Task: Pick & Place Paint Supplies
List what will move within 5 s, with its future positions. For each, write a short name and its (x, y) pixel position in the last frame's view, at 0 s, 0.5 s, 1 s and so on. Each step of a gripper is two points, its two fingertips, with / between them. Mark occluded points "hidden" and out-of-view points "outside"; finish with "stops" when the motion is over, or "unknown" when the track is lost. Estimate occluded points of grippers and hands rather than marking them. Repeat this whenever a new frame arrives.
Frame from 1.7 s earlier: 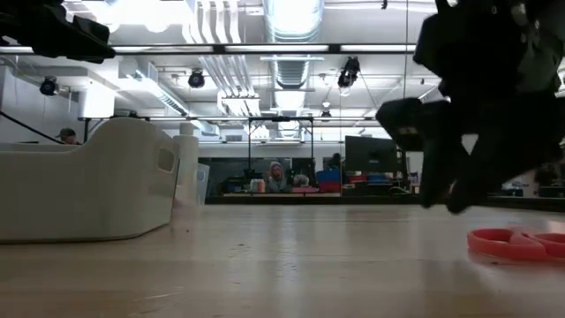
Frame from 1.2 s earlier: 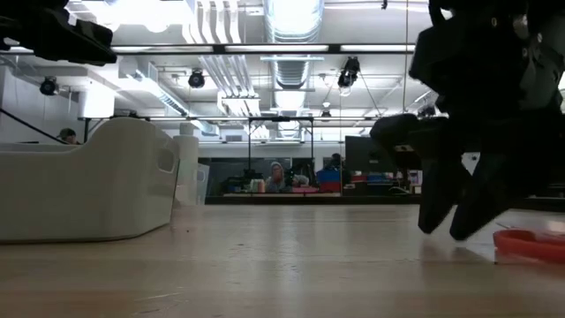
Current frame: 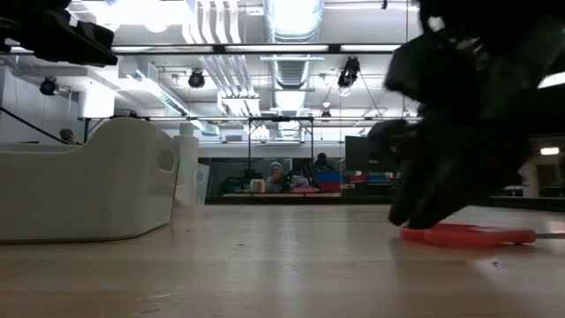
red-handled scissors: (481, 236) (456, 233) (452, 230) (443, 218) (369, 139) (235, 35) (133, 64) (75, 115) (69, 125) (67, 131) hidden
robot's right gripper: (407, 228)/(393, 223) (388, 226)/(379, 224) (388, 227)/(387, 227) (379, 213)/(379, 213) (319, 137)/(318, 138) outside (87, 19)/(87, 19) (65, 98)/(65, 98) (65, 104)/(65, 104) (57, 101)/(68, 105) (37, 56)/(54, 67)

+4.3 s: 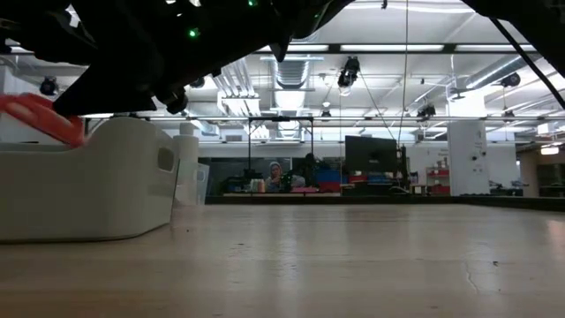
robot's left gripper: (117, 64)/(113, 64) (117, 64)/(113, 64) (117, 64)/(113, 64) (117, 64)/(113, 64) (117, 64)/(113, 64) (117, 64)/(113, 64) (117, 64)/(112, 64) (117, 65)/(113, 65) (118, 67)/(113, 66) (118, 67)/(113, 66) outside
robot's right gripper: (62, 103)/(64, 104) (55, 102)/(70, 107) outside/(44, 0) outside outside (418, 30)/(418, 30) (445, 40)/(444, 40) (447, 72)/(446, 72) (495, 50)/(494, 50) (482, 59)/(482, 59) (482, 59)/(482, 60)

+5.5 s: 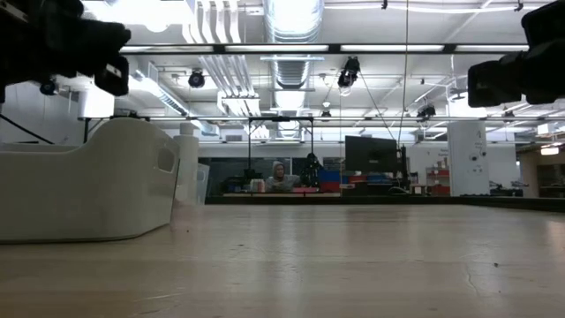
robot's left gripper: (130, 35)/(124, 30) (106, 31)/(99, 27) (118, 63)/(112, 60) stops

